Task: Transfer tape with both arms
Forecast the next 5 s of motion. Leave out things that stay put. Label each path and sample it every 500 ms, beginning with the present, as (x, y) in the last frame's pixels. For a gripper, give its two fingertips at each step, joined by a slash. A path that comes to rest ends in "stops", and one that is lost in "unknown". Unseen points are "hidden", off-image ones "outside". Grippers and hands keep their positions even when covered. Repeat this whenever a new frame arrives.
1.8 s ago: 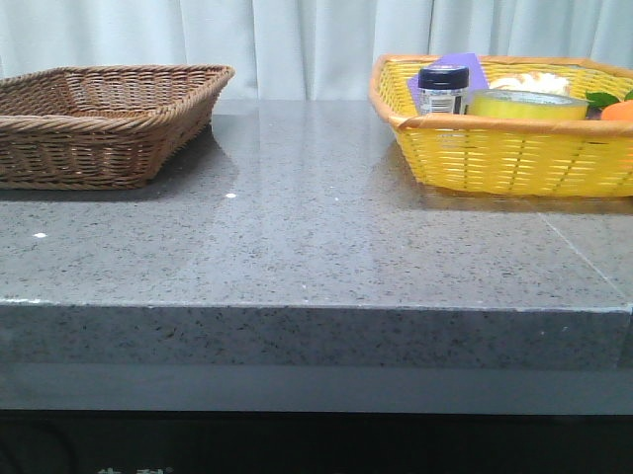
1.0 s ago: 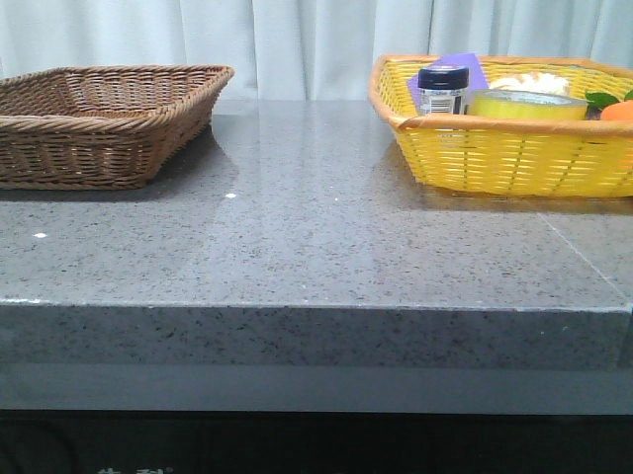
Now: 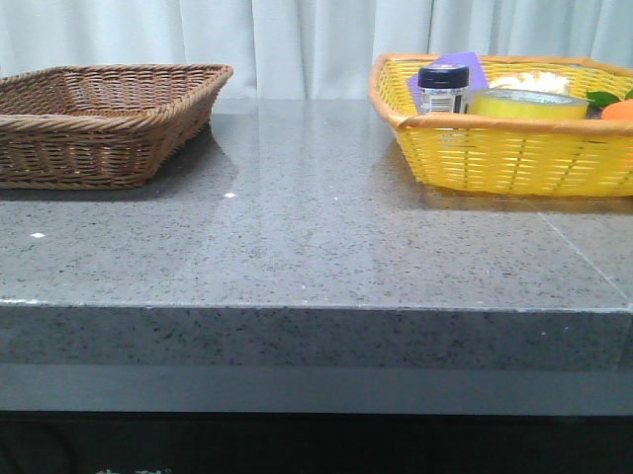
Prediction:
yellow tape roll: (527, 123) (527, 123) (527, 123) (527, 123) (527, 123) (527, 123) (528, 107) (529, 85) (506, 31) (406, 101) (305, 171)
robot's right gripper: outside outside outside outside (562, 6)/(623, 16) (534, 82)/(589, 85) (543, 111)/(573, 113) (554, 84)/(576, 85) outside (328, 14)/(355, 15) (277, 166)/(302, 160)

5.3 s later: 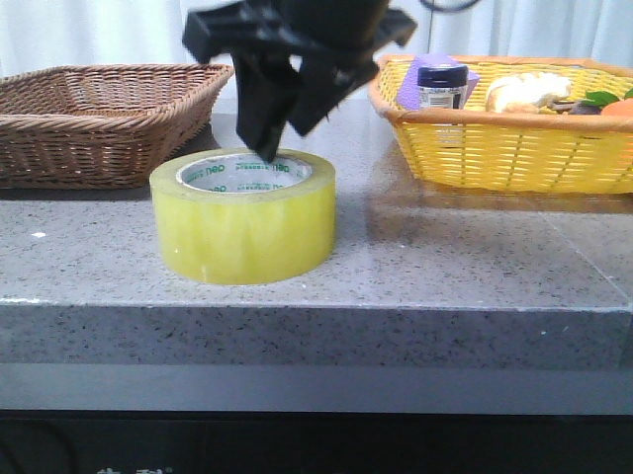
yellow tape roll: (242, 215) (242, 215) (242, 215) (242, 215) (242, 215) (242, 215) (242, 215) (232, 179) (165, 11) (67, 82) (62, 120)
robot's left gripper: outside outside outside outside outside (27, 124)/(105, 113) (169, 198)/(238, 195) (197, 184)/(219, 182) outside (12, 79)/(31, 77) (2, 76)/(39, 71)
robot's right gripper: (258, 134)/(299, 127) outside outside outside stops

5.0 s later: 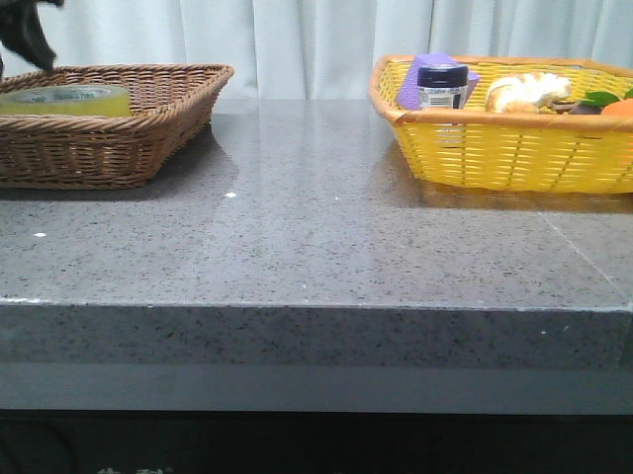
robot's left gripper: outside/(37, 61) outside outside stops

